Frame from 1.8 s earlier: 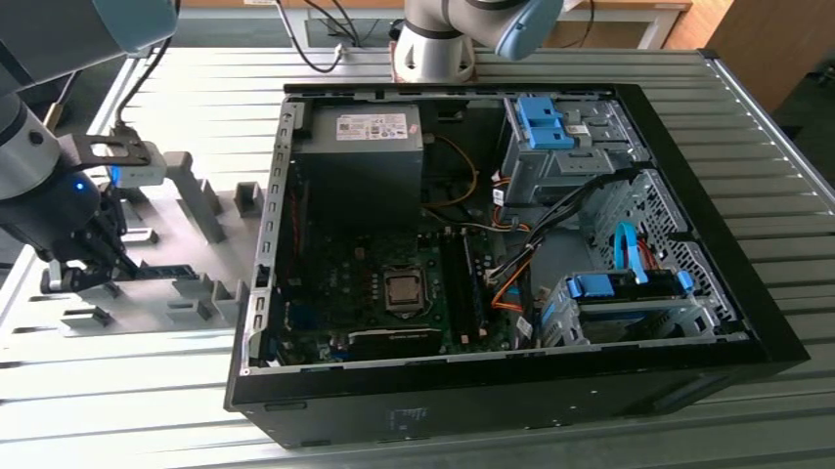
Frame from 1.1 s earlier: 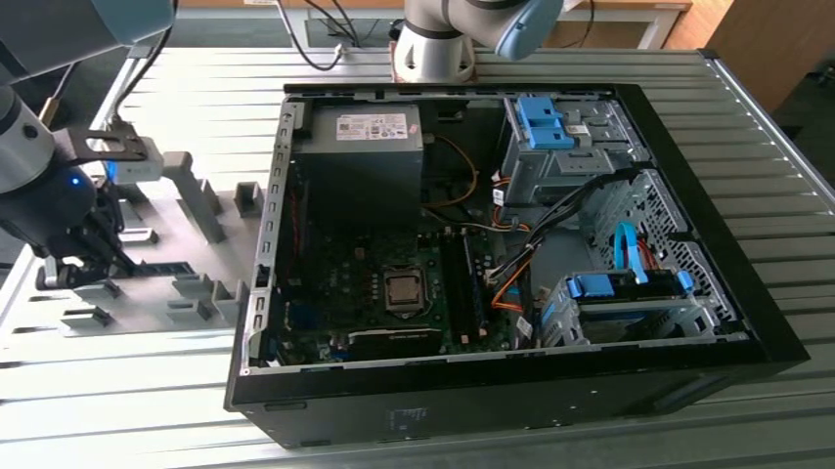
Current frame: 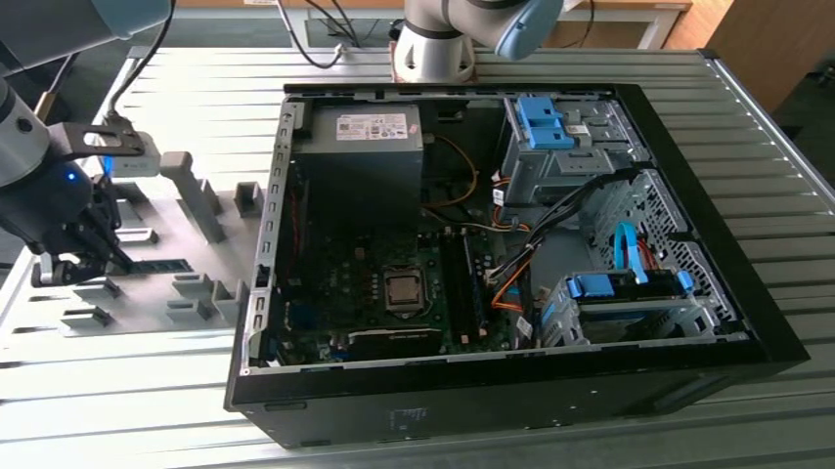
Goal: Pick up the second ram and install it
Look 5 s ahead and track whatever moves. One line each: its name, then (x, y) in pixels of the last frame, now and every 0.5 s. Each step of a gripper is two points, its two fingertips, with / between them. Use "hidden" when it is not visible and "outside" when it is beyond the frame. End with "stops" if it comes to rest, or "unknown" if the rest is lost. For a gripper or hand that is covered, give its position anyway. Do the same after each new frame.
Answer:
RAM stick: (117, 268) (117, 267) (115, 266) (114, 264) (112, 262) (110, 259) (108, 256) (105, 253) (103, 250) (100, 246) (98, 243)
gripper: (124, 271)/(123, 274) (123, 270)/(123, 273) (122, 269)/(121, 272) (121, 267)/(120, 270) (118, 265)/(117, 268) (116, 262)/(115, 265) (113, 259)/(112, 262) (110, 256)/(109, 259) (107, 253)/(105, 256) (103, 250)/(102, 253) (100, 246)/(98, 249)

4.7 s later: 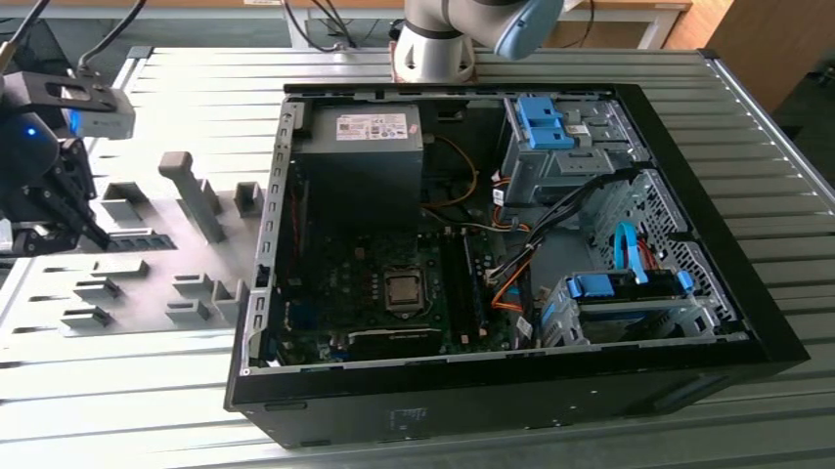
RAM stick: (99, 245) (97, 242) (97, 241) (97, 241) (94, 239) (91, 236) (87, 233) (84, 228) (80, 223) (76, 218) (70, 212)
gripper: (102, 248)/(100, 251) (99, 246)/(98, 249) (99, 245)/(97, 249) (99, 245)/(97, 249) (97, 244)/(96, 247) (94, 240)/(92, 244) (90, 237)/(89, 240) (86, 232)/(84, 236) (81, 228)/(80, 231) (77, 224)/(76, 227) (73, 220)/(72, 223)

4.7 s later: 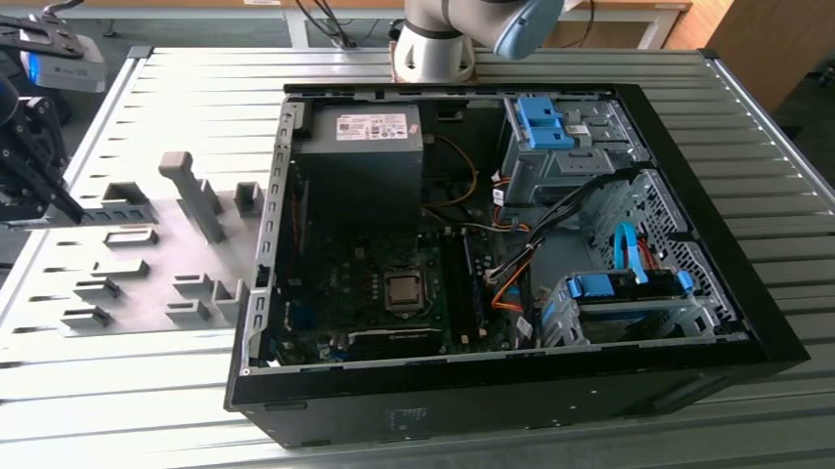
RAM stick: (74, 216) (68, 209) (62, 203) (58, 198) (54, 194) (49, 189) (42, 181) (35, 174) (28, 167) (21, 159) (16, 153)
gripper: (76, 223)/(74, 226) (67, 214)/(66, 217) (63, 210)/(61, 213) (58, 205)/(57, 208) (54, 200)/(52, 204) (49, 196)/(47, 199) (44, 191)/(42, 194) (38, 185)/(36, 188) (30, 177)/(29, 180) (22, 168)/(20, 172) (12, 158)/(10, 162)

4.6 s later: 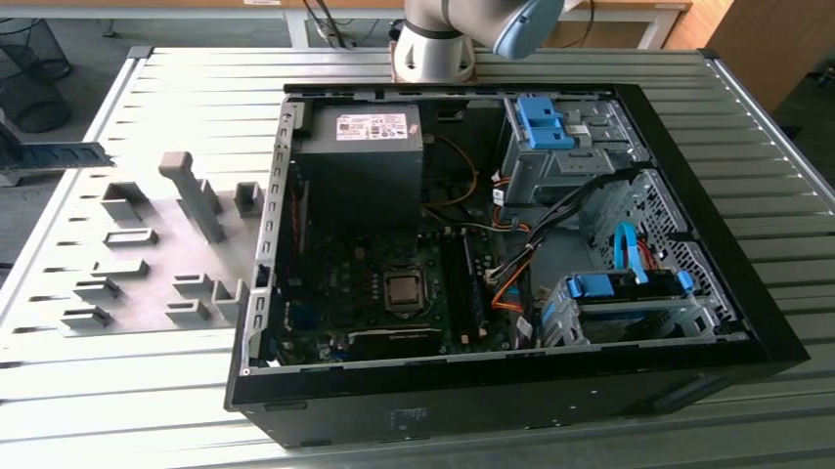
RAM stick: (20, 158) (15, 152) (11, 147) (7, 142) (7, 142) (10, 142) (13, 142) (16, 142) (19, 142) stops
gripper: (20, 166)/(18, 170) (10, 156)/(8, 160) (6, 152)/(4, 155) (6, 152)/(3, 155) (7, 151)/(5, 155) (10, 151)/(8, 155) (13, 151)/(11, 155) (15, 151)/(13, 155) (17, 151)/(15, 155) (20, 151)/(18, 155) (24, 151)/(22, 155)

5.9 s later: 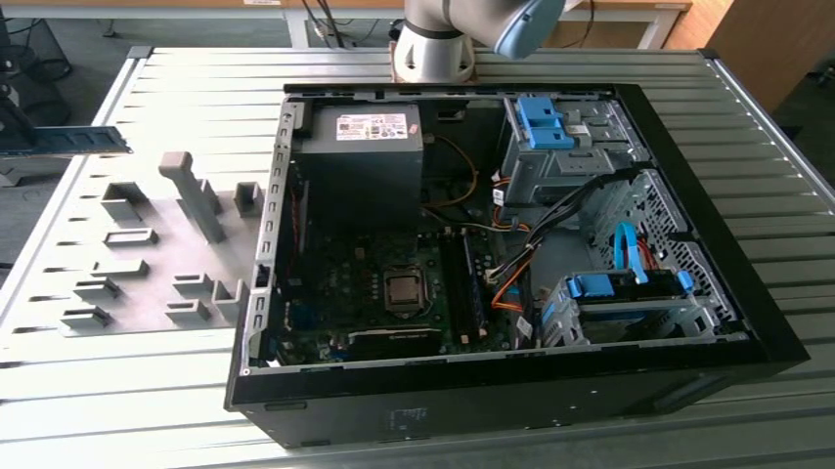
RAM stick: (33, 142) (37, 142) (42, 141) (46, 141) (51, 141) (57, 141) (62, 141) (66, 141) (71, 141) (75, 141) (80, 141)
gripper: (34, 151)/(32, 155) (39, 151)/(38, 155) (44, 151)/(42, 154) (48, 151)/(47, 154) (54, 151)/(52, 154) (59, 151)/(57, 154) (64, 150)/(62, 154) (69, 150)/(67, 154) (73, 150)/(72, 154) (78, 150)/(76, 154) (84, 150)/(82, 154)

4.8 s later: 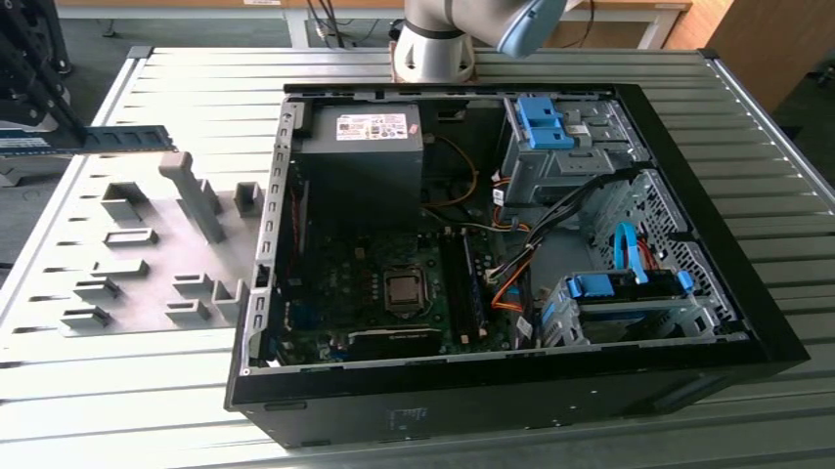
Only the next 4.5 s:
RAM stick: (78, 141) (83, 141) (88, 141) (92, 140) (97, 139) (100, 139) (104, 139) (110, 139) (116, 139) (121, 139)
gripper: (81, 150)/(80, 154) (87, 150)/(85, 154) (91, 150)/(90, 153) (96, 150)/(94, 153) (99, 150)/(98, 153) (102, 150)/(101, 153) (105, 150)/(104, 153) (111, 149)/(110, 153) (117, 149)/(116, 153) (123, 149)/(122, 153)

